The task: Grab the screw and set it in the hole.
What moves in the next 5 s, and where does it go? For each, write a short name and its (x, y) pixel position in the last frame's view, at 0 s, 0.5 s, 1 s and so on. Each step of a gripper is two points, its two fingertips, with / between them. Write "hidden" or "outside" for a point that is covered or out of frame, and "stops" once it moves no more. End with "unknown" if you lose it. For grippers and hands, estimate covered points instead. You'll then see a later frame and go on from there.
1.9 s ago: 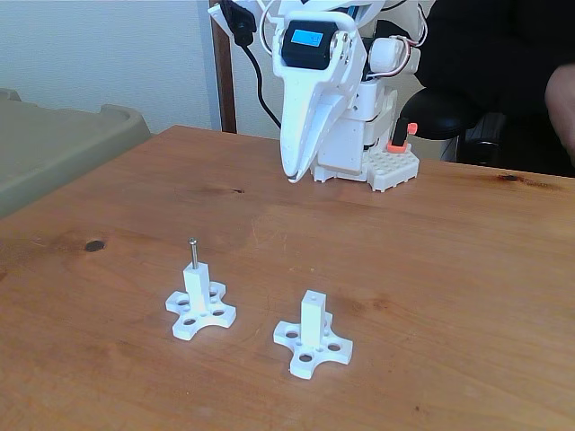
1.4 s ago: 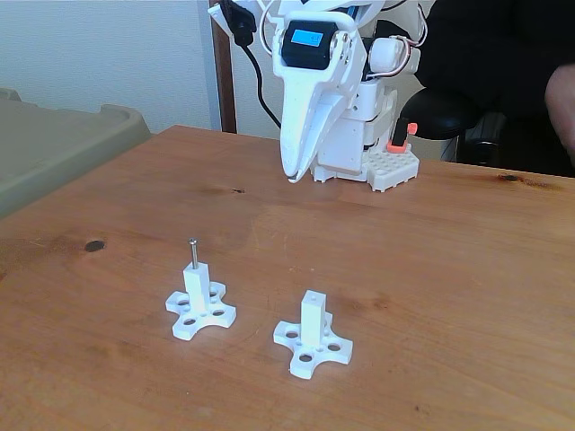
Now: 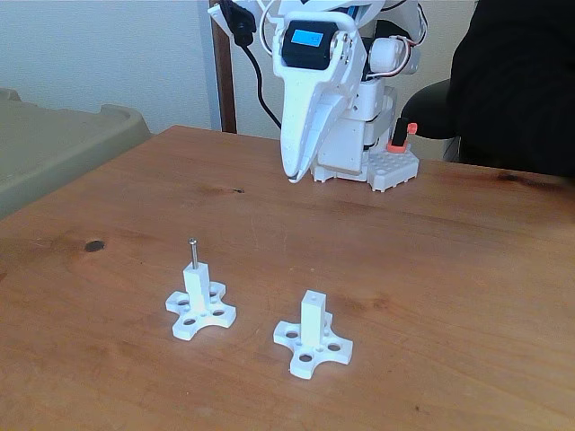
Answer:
gripper: (291, 181)/(291, 181) (291, 181)/(291, 181) (292, 176)/(292, 176) (279, 151)/(279, 151) (266, 149)/(259, 150) (223, 168)/(209, 171) (201, 195)/(179, 201) (209, 209)/(184, 219) (207, 226)/(181, 238) (204, 230)/(178, 242) (206, 234)/(181, 247)

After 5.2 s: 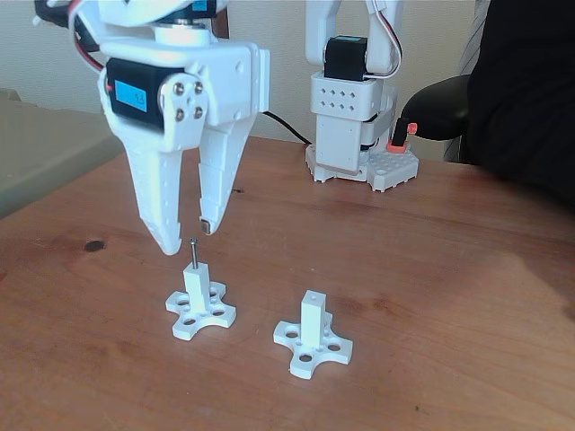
silver screw: (194, 256) (194, 256) (194, 256) (194, 256) (194, 256) (194, 256) (194, 256) (195, 256) (195, 256) (193, 252) (187, 243)
gripper: (206, 237)/(180, 250) (202, 248)/(178, 261) (202, 248)/(182, 258) (199, 246)/(179, 256) (199, 246)/(179, 256) (202, 247)/(186, 256) (204, 251)/(190, 258) (200, 252)/(195, 255) (196, 256)/(194, 257) (185, 253)/(182, 254) (175, 236)/(173, 237)

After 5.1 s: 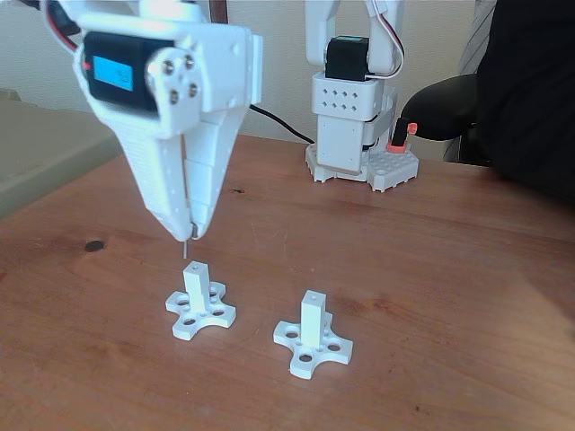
silver screw: (186, 242) (224, 248) (262, 255) (300, 261) (308, 265) (316, 268) (317, 272) (316, 274) (316, 274) (316, 275) (316, 280)
gripper: (184, 239)/(182, 240) (258, 246)/(256, 247) (288, 256)/(287, 257) (305, 260)/(304, 262) (316, 267)/(315, 268) (320, 268)/(319, 269) (323, 272)/(322, 274) (323, 272)/(322, 274) (323, 272)/(322, 274) (323, 272)/(322, 274) (323, 278)/(322, 280)

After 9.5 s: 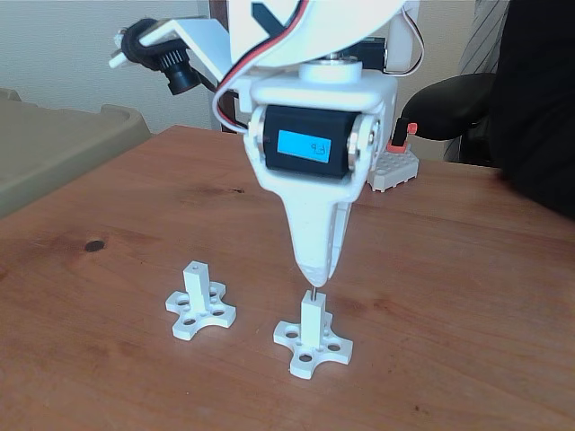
gripper: (322, 285)/(321, 286) (326, 282)/(326, 284) (329, 283)/(329, 285) (323, 285)/(322, 287) (316, 284)/(315, 286) (316, 284)/(315, 286) (309, 283)/(308, 285) (314, 284)/(313, 286) (314, 284)/(313, 286) (314, 284)/(313, 286) (313, 289)/(311, 294)

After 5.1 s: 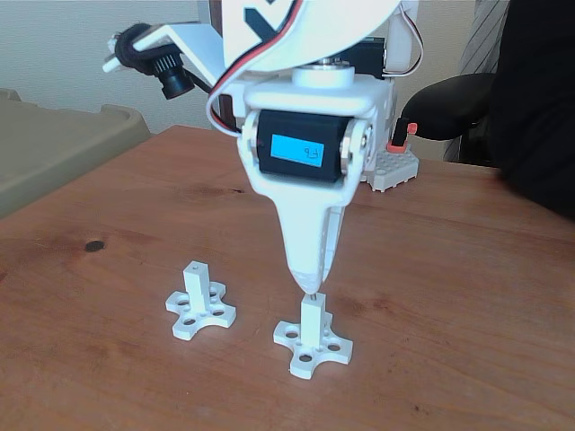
gripper: (314, 290)/(311, 294) (317, 290)/(314, 295) (319, 283)/(315, 290) (324, 281)/(316, 299) (325, 277)/(307, 318) (306, 245)/(276, 286) (254, 186)/(240, 190) (279, 183)/(279, 183) (279, 190)/(279, 190) stops

